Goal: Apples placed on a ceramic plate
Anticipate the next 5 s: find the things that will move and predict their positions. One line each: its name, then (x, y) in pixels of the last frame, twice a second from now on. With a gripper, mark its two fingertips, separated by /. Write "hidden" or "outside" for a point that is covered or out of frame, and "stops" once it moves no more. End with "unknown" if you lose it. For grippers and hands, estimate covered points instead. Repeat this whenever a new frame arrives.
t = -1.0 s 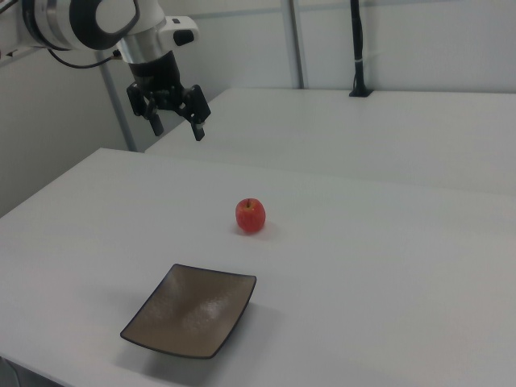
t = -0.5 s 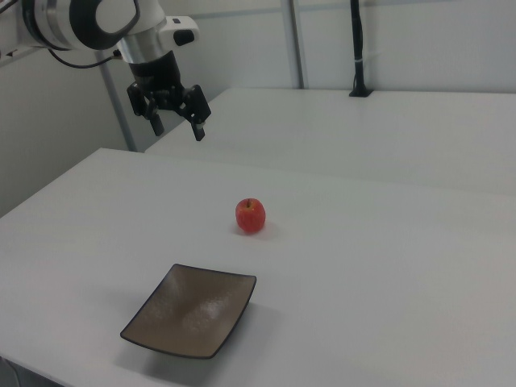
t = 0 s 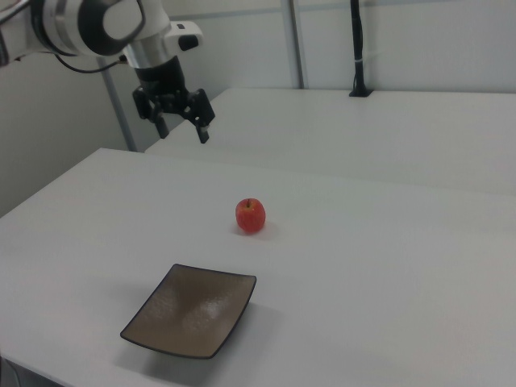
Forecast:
red apple: (250, 216) (250, 216) (250, 216) (250, 216) (250, 216) (250, 216) (237, 200) (215, 172) (193, 145) (168, 166) (160, 208)
gripper: (206, 141)/(169, 136) (245, 146)/(211, 144) (260, 168)/(229, 165) (268, 197)/(238, 194) (265, 213)/(235, 212) (267, 223)/(238, 223) (265, 223)/(241, 223) (259, 183)/(235, 185) (218, 147)/(190, 147) (183, 175)/(152, 174) (172, 223)/(140, 222)

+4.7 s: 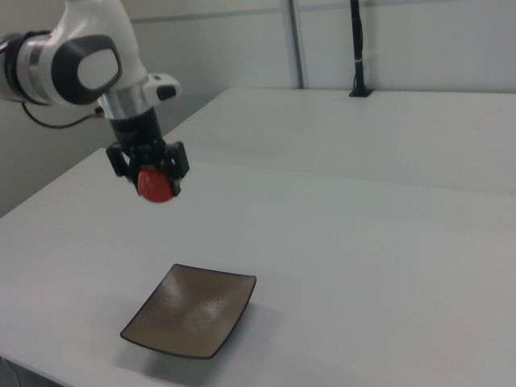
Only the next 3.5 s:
red apple: (156, 182) (163, 226) (170, 269) (180, 288) (190, 301) (194, 306) stops
gripper: (177, 194)/(145, 193) (172, 243)/(139, 241) (188, 282)/(156, 280) (208, 304)/(177, 302) (217, 309)/(181, 307) (220, 296)/(181, 293) (206, 212)/(167, 209) (170, 159)/(133, 150)

